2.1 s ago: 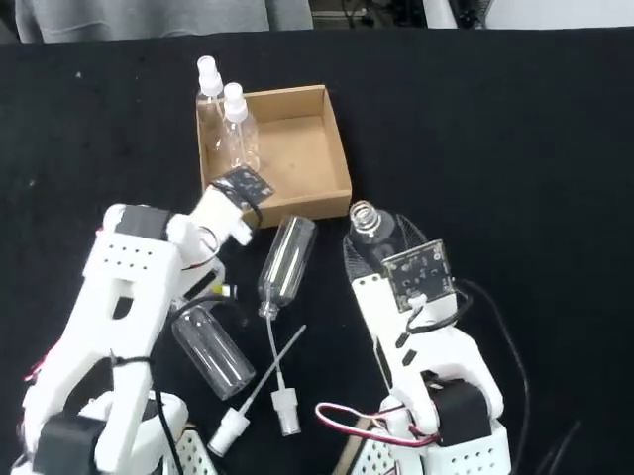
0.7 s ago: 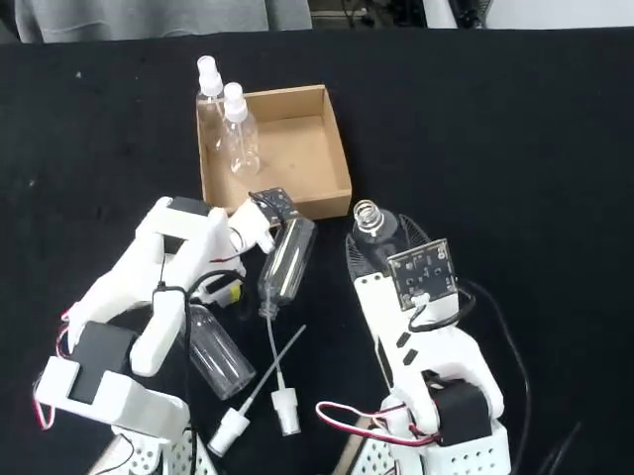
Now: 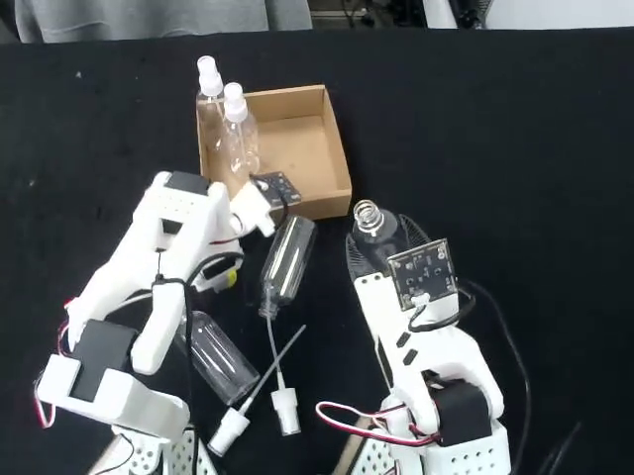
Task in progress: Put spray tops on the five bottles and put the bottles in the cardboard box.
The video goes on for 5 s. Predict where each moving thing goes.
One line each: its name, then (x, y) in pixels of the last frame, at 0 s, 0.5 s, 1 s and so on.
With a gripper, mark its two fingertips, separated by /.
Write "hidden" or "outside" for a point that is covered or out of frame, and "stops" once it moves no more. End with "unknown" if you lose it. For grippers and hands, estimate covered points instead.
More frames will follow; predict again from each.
clear plastic bottle: (380, 239) (380, 239) (380, 239) (375, 241) (367, 244) (365, 244) (363, 240) (349, 242) (332, 243) (317, 249) (311, 253)
white spray top with tube: (179, 289) (180, 281) hidden hidden (186, 246) (189, 209) (190, 202) (172, 198) (145, 196) (127, 196) (116, 192)
left gripper: (210, 271)/(219, 290) (210, 263)/(220, 281) (198, 251)/(214, 266) (189, 235)/(210, 243) (183, 199)/(210, 201) (174, 170)/(205, 170) (169, 171)/(200, 168) (137, 177)/(161, 164) (102, 182)/(110, 165) (80, 187)/(79, 171) (66, 185)/(63, 168)
right gripper: (349, 235)/(399, 214) (349, 235)/(399, 214) (349, 235)/(399, 214) (343, 236)/(393, 215) (333, 238)/(384, 218) (332, 237)/(383, 217) (331, 233)/(381, 213) (317, 238)/(364, 213) (300, 243)/(347, 215) (283, 251)/(328, 219) (275, 256)/(318, 222)

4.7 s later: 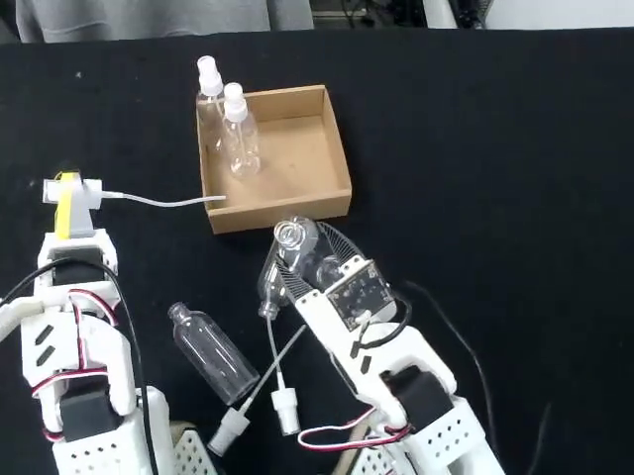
white spray top with tube: (121, 196) (113, 189) (130, 188) (144, 196) (158, 205) (171, 213) (181, 217) (199, 219) (233, 231) (253, 239) (258, 241)
left gripper: (71, 189)/(69, 172) (62, 183)/(59, 165) (79, 180)/(78, 162) (92, 184)/(94, 166) (105, 189)/(108, 172) (116, 194)/(122, 178) (122, 196)/(131, 181) (139, 195)/(152, 180) (180, 204)/(197, 190) (208, 215)/(227, 200) (213, 219)/(233, 204)

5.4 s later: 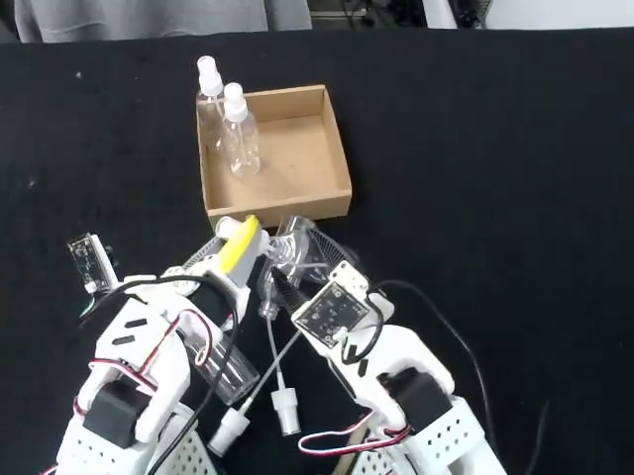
clear plastic bottle: (311, 255) (309, 257) (307, 260) (306, 262) (302, 258) (299, 255) (299, 255) (299, 255) (299, 255) (295, 247) (287, 265)
white spray top with tube: (269, 246) (272, 251) (274, 248) (276, 246) (278, 238) (278, 234) (279, 234) (280, 234) (281, 235) (279, 227) (276, 250)
left gripper: (228, 232)/(255, 216) (235, 235)/(289, 215) (210, 230)/(257, 200) (185, 225)/(225, 185) (175, 223)/(212, 179) (183, 219)/(225, 180) (198, 215)/(245, 184) (206, 215)/(251, 187) (178, 219)/(221, 173) (181, 215)/(224, 174) (213, 217)/(265, 196)
right gripper: (272, 267)/(308, 229) (269, 269)/(305, 231) (269, 267)/(306, 230) (268, 264)/(308, 229) (266, 258)/(305, 223) (265, 254)/(302, 219) (265, 254)/(302, 219) (265, 253)/(302, 219) (265, 253)/(302, 219) (263, 243)/(308, 215) (250, 267)/(292, 230)

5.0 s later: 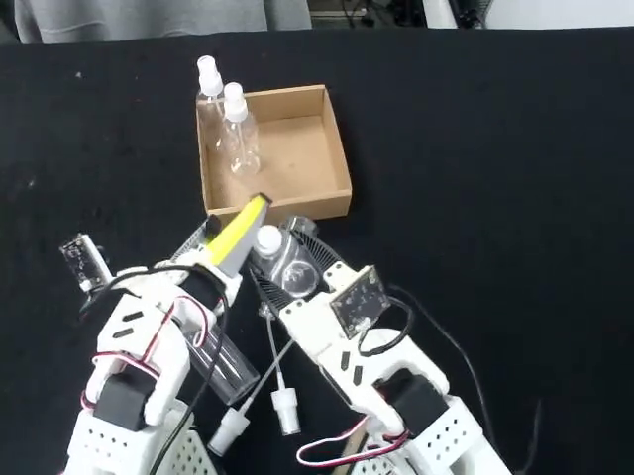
clear plastic bottle: (287, 265) (281, 257) (281, 258) (277, 256) (278, 257) (278, 257) (294, 244) (309, 220) (315, 184) (296, 149) (272, 144)
white spray top with tube: (276, 250) (283, 258) (285, 262) (279, 259) (279, 259) (279, 258) (295, 245) (316, 227) (324, 194) (300, 147) (271, 130)
left gripper: (213, 217)/(265, 196) (222, 222)/(278, 209) (223, 223)/(281, 210) (196, 221)/(253, 200) (154, 228)/(204, 195) (111, 235)/(155, 191) (108, 240)/(150, 197) (105, 237)/(137, 202) (102, 231)/(118, 210) stops
right gripper: (250, 267)/(292, 230) (251, 271)/(292, 230) (251, 272)/(292, 230) (249, 265)/(292, 230) (250, 266)/(293, 231) (252, 267)/(294, 233) (269, 254)/(316, 223) (284, 232)/(333, 198) (285, 192)/(341, 159) (264, 152)/(320, 123) (241, 141)/(293, 119)

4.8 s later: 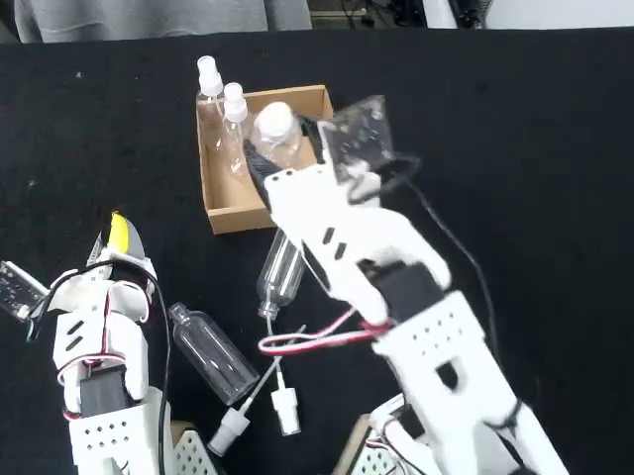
clear plastic bottle: (278, 143) (263, 146) (249, 150) (241, 160) (240, 165) (240, 170) (239, 174) (237, 178) stops
white spray top with tube: (277, 131) (262, 130) (248, 132) (240, 143) (239, 148) (239, 153) (238, 157) (236, 161) stops
right gripper: (246, 141)/(299, 117) (233, 141)/(283, 122) (222, 145)/(269, 130) (219, 160)/(262, 143) (218, 167)/(262, 148) (218, 173)/(262, 154) (217, 179)/(266, 157) (215, 184)/(272, 159) (212, 189)/(279, 160) (214, 198)/(280, 168) (222, 212)/(287, 180)

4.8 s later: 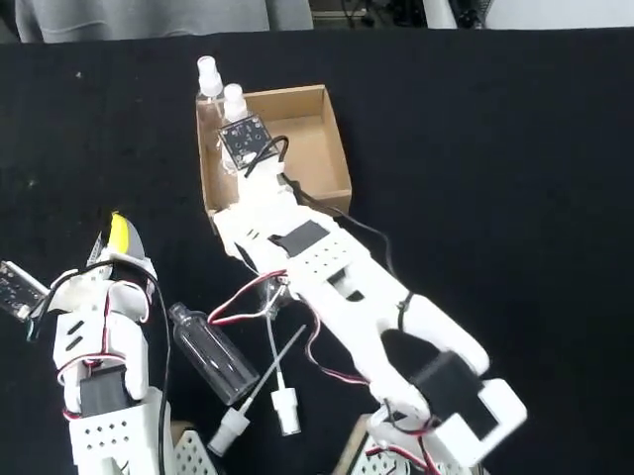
clear plastic bottle: (286, 264) (286, 264) (286, 264) (286, 264) (292, 260) (300, 255) (311, 256) (343, 255) (387, 246) (406, 257) (407, 259)
right gripper: (215, 205)/(280, 174) (232, 222)/(298, 188) (250, 245)/(315, 214) (254, 256)/(317, 237) (265, 253)/(321, 243) (279, 247)/(326, 246) (294, 243)/(335, 251) (329, 238)/(363, 257) (382, 227)/(402, 259) (402, 237)/(419, 273) (403, 227)/(427, 275)

